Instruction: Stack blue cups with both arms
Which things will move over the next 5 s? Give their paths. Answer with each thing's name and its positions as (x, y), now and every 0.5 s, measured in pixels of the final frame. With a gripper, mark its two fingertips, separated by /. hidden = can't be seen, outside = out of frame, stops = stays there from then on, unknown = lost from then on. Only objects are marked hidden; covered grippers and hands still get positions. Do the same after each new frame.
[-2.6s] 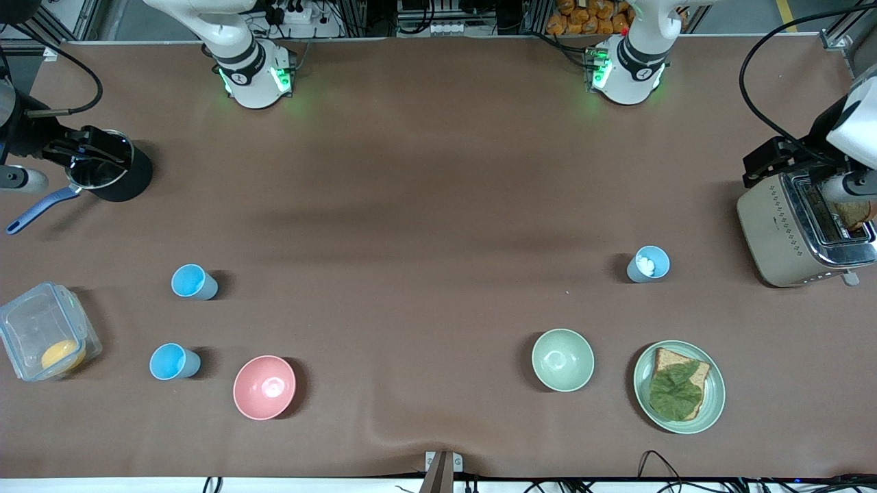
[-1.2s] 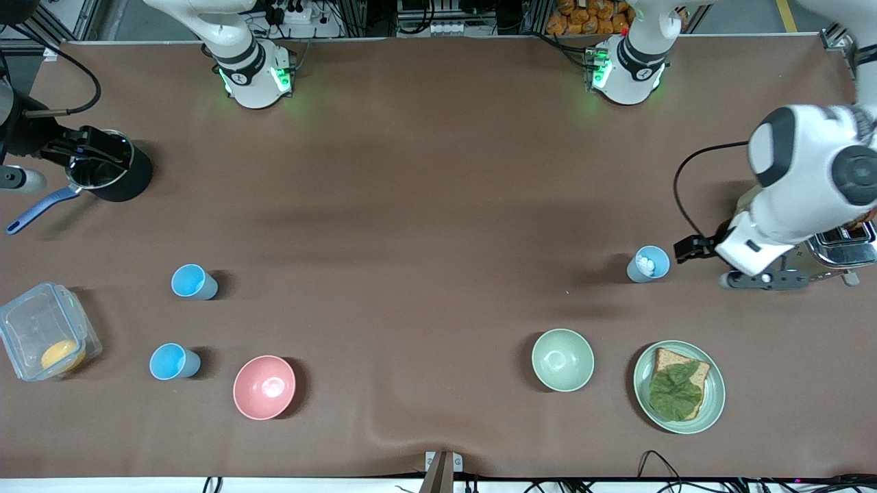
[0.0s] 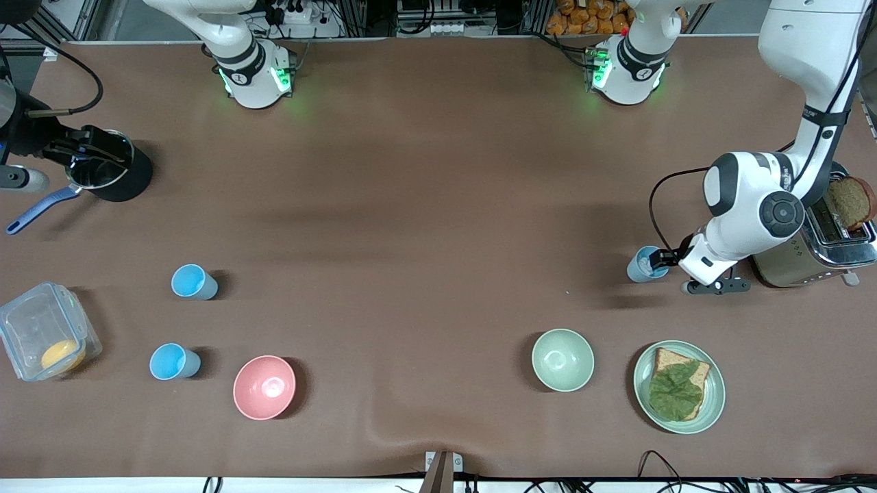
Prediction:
pale blue cup with white contents: (648, 264) (638, 266) (596, 262) (512, 235) (459, 221) (454, 222) stops
empty blue cup: (193, 282) (193, 282) (193, 282) (193, 282) (193, 282) (194, 282) (194, 282) (198, 279) (206, 273) (213, 267) (277, 245)
robot's left gripper: (654, 266)/(684, 265) (659, 267)/(662, 267) (613, 265)/(614, 265) (518, 230)/(520, 230) (469, 216)/(470, 215) (461, 221)/(463, 220) (449, 228)/(475, 218) (480, 224)/(515, 205) (577, 243)/(620, 226) (669, 246)/(718, 234) (713, 224)/(768, 217)
robot's right gripper: (74, 161)/(129, 163) (90, 175)/(142, 178) (117, 198)/(161, 202) (142, 237)/(181, 238) (156, 272)/(191, 266) (151, 288)/(186, 279) (155, 294)/(191, 283) (168, 290)/(196, 280) (178, 284)/(181, 282) (191, 273)/(194, 272) (272, 249)/(274, 248)

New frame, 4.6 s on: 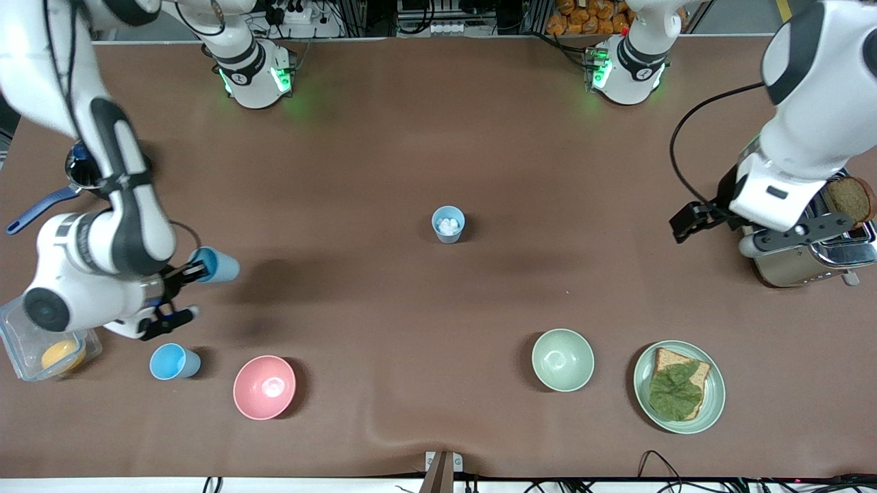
empty blue cup: (215, 266) (298, 238) (382, 210) (429, 197) (440, 206) (446, 209) (449, 211) stops
robot's left gripper: (678, 239)/(727, 227) (721, 217)/(777, 211) (720, 198)/(776, 191) (731, 183)/(788, 175) (728, 180)/(784, 172) (728, 179)/(784, 171) stops
robot's right gripper: (202, 272)/(204, 271) (296, 240)/(299, 239) (365, 217)/(368, 216) (417, 201)/(420, 201) (424, 212)/(426, 211) (428, 213)/(430, 212) (431, 213)/(433, 213) (420, 216)/(445, 212) (368, 229)/(410, 226) (236, 241)/(282, 233) (161, 192)/(214, 186)

